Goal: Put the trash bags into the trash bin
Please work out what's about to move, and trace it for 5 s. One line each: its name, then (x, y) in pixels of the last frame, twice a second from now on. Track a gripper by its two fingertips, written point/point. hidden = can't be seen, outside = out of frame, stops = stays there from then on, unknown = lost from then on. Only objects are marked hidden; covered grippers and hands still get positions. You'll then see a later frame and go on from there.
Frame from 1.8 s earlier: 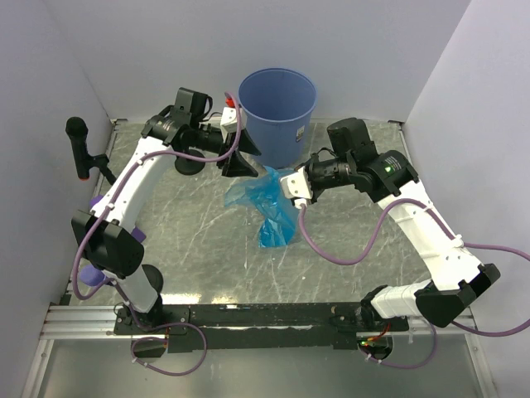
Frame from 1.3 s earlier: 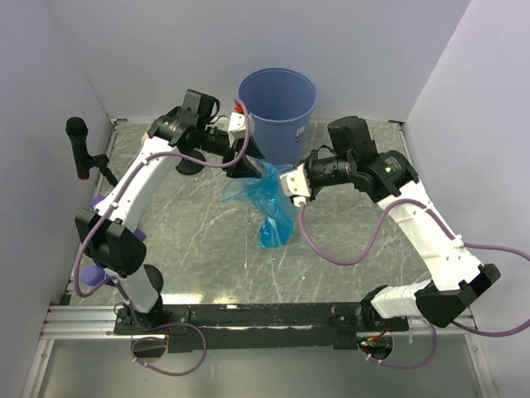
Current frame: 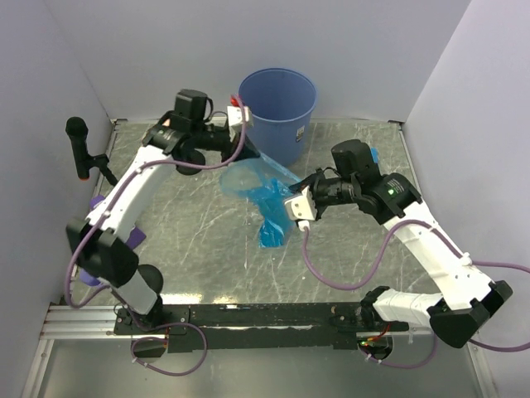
translucent blue trash bag: (263, 194) (255, 158) (249, 137) (243, 140) (255, 161) (268, 172) (272, 180) (291, 187) (303, 187) stops
robot's left gripper: (260, 156)/(260, 156) (242, 114)/(242, 114) (238, 97)/(238, 97) (239, 100)/(239, 100) (227, 123)/(232, 126) (239, 156)/(252, 169) (254, 153)/(267, 170) (257, 150)/(257, 150) (253, 155)/(270, 166) (270, 193)/(285, 192) (289, 182)/(289, 182)
robot's right gripper: (290, 192)/(289, 189) (295, 182)/(315, 153) (272, 148)/(292, 145) (265, 133)/(265, 133) (292, 150)/(292, 150) (293, 157)/(293, 157) (294, 167)/(294, 167) (321, 180)/(321, 180) (334, 180)/(334, 180) (329, 176)/(329, 176) (329, 173)/(329, 173)

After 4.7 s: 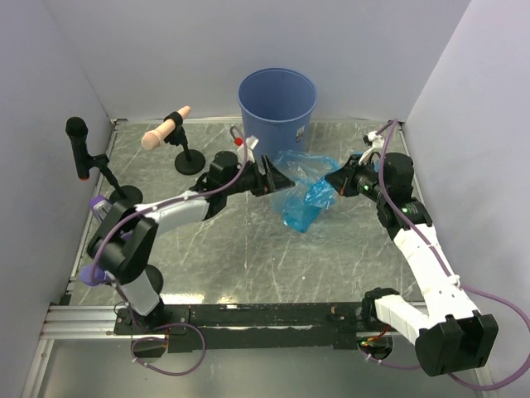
translucent blue trash bag: (305, 187) (302, 189) (299, 191) (296, 186) (297, 170) (303, 170) (304, 172) (296, 174) (292, 185) (294, 189) (287, 188)
robot's left gripper: (282, 187)/(294, 184) (276, 168)/(276, 168) (283, 165)/(283, 165) (284, 165)/(284, 165) (259, 153)/(278, 165) (269, 153)/(285, 160) (275, 160)/(275, 160) (270, 159)/(270, 159) (281, 155)/(281, 155) (279, 162)/(279, 162) (274, 148)/(280, 161)
robot's right gripper: (327, 177)/(327, 177) (339, 179)/(339, 179) (322, 179)/(346, 166) (304, 199)/(323, 181) (313, 175)/(313, 175) (312, 170)/(312, 170) (343, 169)/(343, 169) (324, 179)/(346, 171) (302, 188)/(317, 170) (293, 177)/(304, 161) (292, 177)/(292, 177)

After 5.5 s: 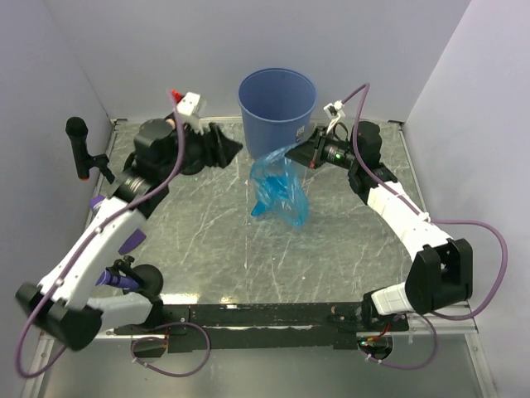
translucent blue trash bag: (280, 187) (281, 174) (283, 168) (287, 166) (298, 177) (302, 179) (300, 165) (293, 141) (300, 110) (317, 127) (312, 192)
robot's left gripper: (227, 139)/(243, 145) (258, 200)/(274, 198) (266, 188)/(275, 183) (256, 175)/(259, 174) (283, 190)/(296, 188) (297, 191)/(297, 191) (271, 167)/(271, 167) (254, 164)/(254, 164) (254, 29)/(254, 29) (257, 253)/(257, 253) (290, 64)/(290, 64)
robot's right gripper: (286, 152)/(286, 152) (287, 146)/(287, 146) (288, 142)/(288, 142) (314, 146)/(314, 146) (315, 156)/(315, 156) (322, 154)/(322, 154) (337, 168)/(337, 168) (331, 169)/(331, 169) (341, 51)/(341, 51) (319, 241)/(319, 241) (337, 83)/(337, 83)

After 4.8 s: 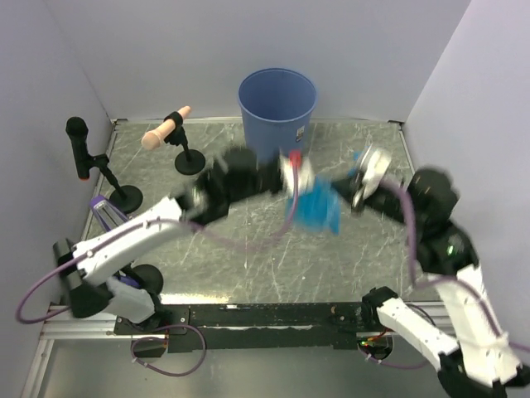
translucent blue trash bag: (315, 205) (306, 169) (288, 237) (308, 120) (291, 141) (285, 207) (288, 89) (297, 132) (288, 248) (281, 124) (266, 190)
robot's left gripper: (302, 167)/(302, 167) (270, 41)/(270, 41) (260, 246)/(260, 246) (261, 59)/(261, 59) (270, 166)/(270, 166) (262, 222)/(262, 222) (236, 60)/(236, 60) (256, 170)/(256, 170) (261, 222)/(261, 222) (237, 96)/(237, 96) (249, 139)/(249, 139)
robot's right gripper: (322, 177)/(322, 177) (369, 71)/(369, 71) (318, 235)/(318, 235) (335, 65)/(335, 65) (350, 153)/(350, 153) (319, 210)/(319, 210) (341, 60)/(341, 60) (332, 159)/(332, 159) (317, 227)/(317, 227) (326, 94)/(326, 94) (333, 125)/(333, 125)

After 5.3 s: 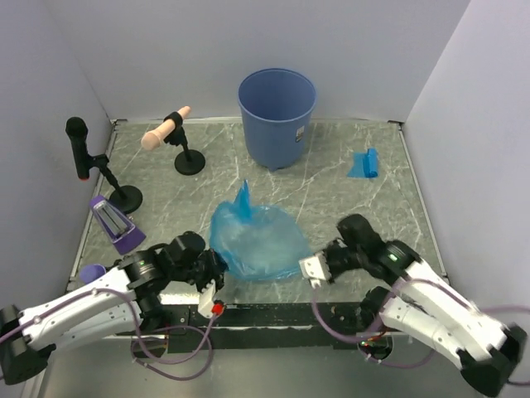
translucent blue trash bag: (257, 239) (277, 221) (280, 94) (271, 147) (270, 251) (256, 252) (232, 240) (201, 187) (177, 122) (206, 108) (262, 128)
blue plastic trash bin: (277, 118) (277, 118) (277, 118) (277, 118) (277, 118) (277, 118) (277, 118) (278, 131) (277, 158) (272, 181) (272, 181)
robot's left gripper: (231, 261)/(231, 261) (250, 168)/(250, 168) outside (242, 239)/(242, 239) (231, 235)/(231, 235) (217, 224)/(217, 224) (196, 204)/(196, 204) (180, 147)/(180, 147) (147, 19)/(147, 19) (239, 53)/(239, 53) (268, 66)/(268, 66)
robot's right gripper: (311, 260)/(311, 260) (310, 171)/(310, 171) (327, 24)/(327, 24) (296, 226)/(296, 226) (305, 238)/(306, 204) (273, 147)/(282, 119) (267, 136)/(273, 117) (274, 135)/(274, 135) (282, 193)/(282, 193) (296, 188)/(305, 156) (331, 135)/(358, 108)

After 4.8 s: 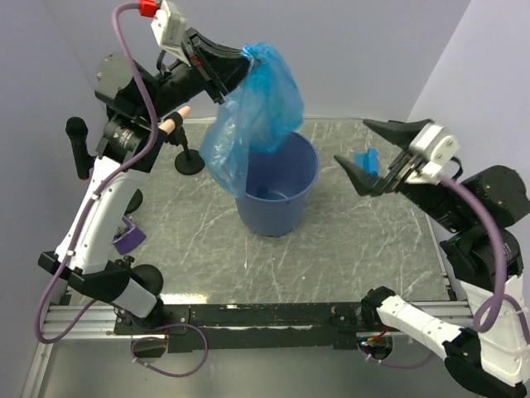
translucent blue trash bag: (253, 116) (280, 149) (265, 159) (261, 155) (264, 151) (266, 151) (268, 157) (270, 150) (271, 156) (270, 161) (268, 162)
robot's left gripper: (261, 55)/(261, 55) (262, 77)/(262, 77) (237, 91)/(237, 91) (249, 98)/(249, 98) (241, 93)/(241, 93) (238, 96)/(238, 96) (241, 124)/(241, 124) (239, 111)/(241, 112) (238, 122)/(239, 123) (237, 140)/(237, 140) (228, 142)/(228, 142)
robot's right gripper: (330, 148)/(356, 117) (320, 149)/(341, 120) (309, 146)/(326, 118) (278, 137)/(293, 120) (273, 140)/(283, 132) (290, 140)/(290, 140) (311, 133)/(311, 133) (315, 119)/(315, 119) (320, 133)/(320, 133) (315, 155)/(315, 155) (326, 157)/(330, 157)

